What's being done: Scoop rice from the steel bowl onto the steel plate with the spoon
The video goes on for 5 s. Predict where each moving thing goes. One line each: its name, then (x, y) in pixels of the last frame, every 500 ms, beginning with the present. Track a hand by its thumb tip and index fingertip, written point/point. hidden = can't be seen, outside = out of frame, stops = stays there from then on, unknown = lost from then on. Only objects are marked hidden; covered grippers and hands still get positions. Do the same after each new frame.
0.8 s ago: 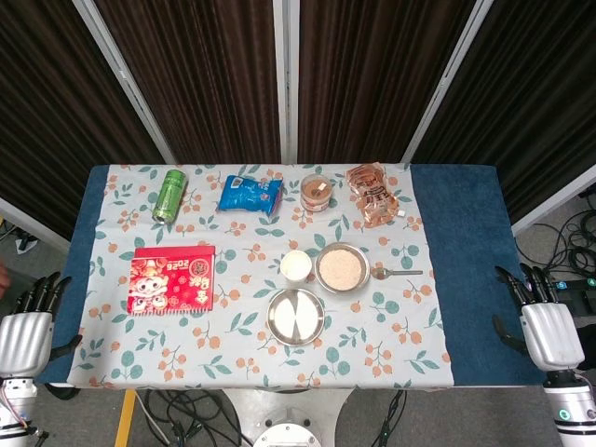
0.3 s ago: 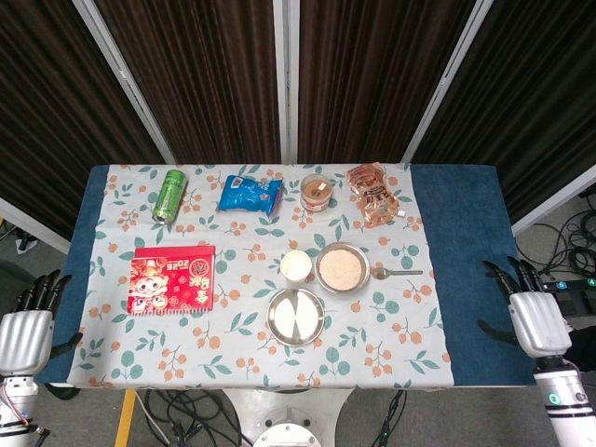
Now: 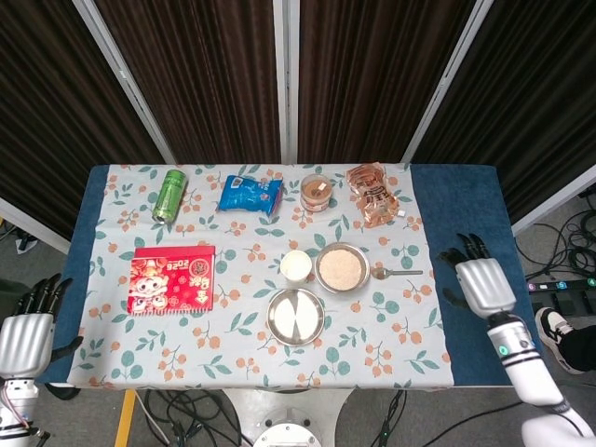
metal spoon: (395, 273) (395, 273) (395, 273) (395, 273) (398, 274) (394, 262) (369, 256) (347, 256) (340, 261) (354, 256) (334, 250)
left robot hand: (82, 336)/(73, 278) (82, 338)/(72, 280) (81, 340)/(70, 282) (80, 341)/(68, 284) (78, 342)/(65, 284) (79, 340)/(67, 282) (76, 343)/(63, 286) (74, 346)/(58, 290) stops
right robot hand: (443, 289)/(441, 254) (413, 279)/(406, 255) (408, 278)/(400, 257) (405, 277)/(396, 258) (406, 275)/(397, 257) (403, 261)/(393, 242) (377, 252)/(366, 231) (354, 250)/(342, 227) (346, 253)/(332, 233) (361, 250)/(349, 230) (341, 244)/(326, 227)

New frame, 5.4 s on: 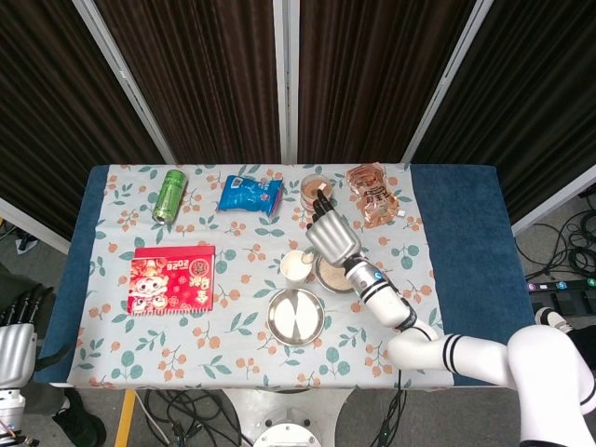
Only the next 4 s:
metal spoon: (319, 245) (302, 242) (296, 242) (294, 253) (291, 286) (293, 305) stops
left robot hand: (70, 345)/(52, 288) (66, 349)/(38, 299) (65, 351)/(37, 301) (65, 350)/(36, 301) (64, 350)/(36, 301) (64, 353)/(35, 304) (66, 350)/(42, 297) (77, 340)/(61, 282) (88, 332)/(75, 275)
right robot hand: (325, 239)/(308, 225) (306, 236)/(291, 226) (299, 234)/(291, 222) (297, 245)/(284, 239) (293, 278)/(272, 283) (291, 300)/(270, 306) (314, 294)/(295, 284) (395, 289)/(384, 248) (455, 303)/(450, 252)

